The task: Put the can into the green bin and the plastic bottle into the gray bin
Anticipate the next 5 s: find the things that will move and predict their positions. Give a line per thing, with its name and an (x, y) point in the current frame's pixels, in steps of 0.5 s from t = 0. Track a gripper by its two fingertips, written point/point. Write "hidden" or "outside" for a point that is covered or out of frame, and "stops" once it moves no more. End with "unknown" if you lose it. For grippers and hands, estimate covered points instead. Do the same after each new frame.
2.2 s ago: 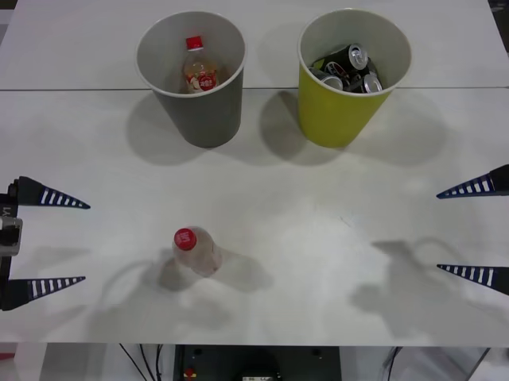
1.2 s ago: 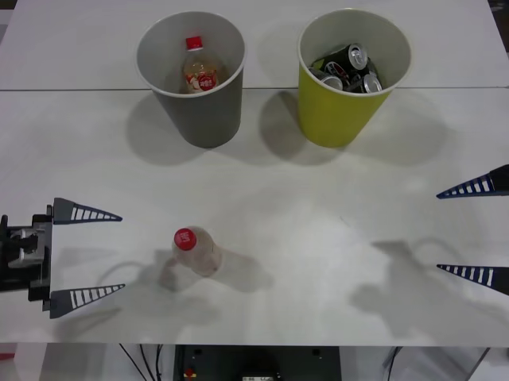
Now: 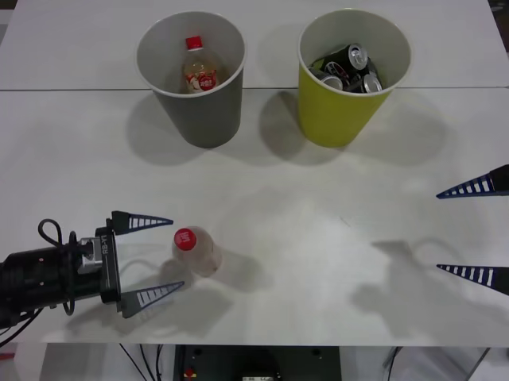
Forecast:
clear plastic bottle with red cap: (197, 252) (197, 252) (197, 252) (202, 248) (202, 240) (179, 224) (147, 190) (115, 150) (83, 109) (112, 55) (147, 31)
robot's left gripper: (181, 281)/(171, 225) (205, 276)/(193, 222) (222, 276)/(209, 222) (226, 264)/(219, 231) (223, 249)/(220, 236) (200, 227)/(196, 216) (155, 207)/(151, 197) (97, 176)/(92, 167) (102, 121)/(97, 112) (138, 48)/(132, 41) (169, 28)/(162, 21)

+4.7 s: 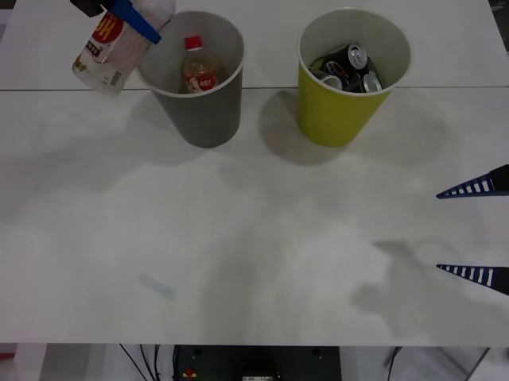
clear plastic bottle with red cap: (125, 36) (157, 26) (183, 12) (195, 16) (206, 52) (208, 61) stops
robot's left gripper: (149, 35)/(142, 28) (179, 26)/(171, 18) (207, 4)/outside (219, 6)/outside (215, 21)/outside (152, 52)/(124, 23) (94, 121)/(80, 76) (68, 194)/(65, 133) (68, 236)/(71, 172) (74, 266)/(81, 200) (84, 280)/(90, 213)

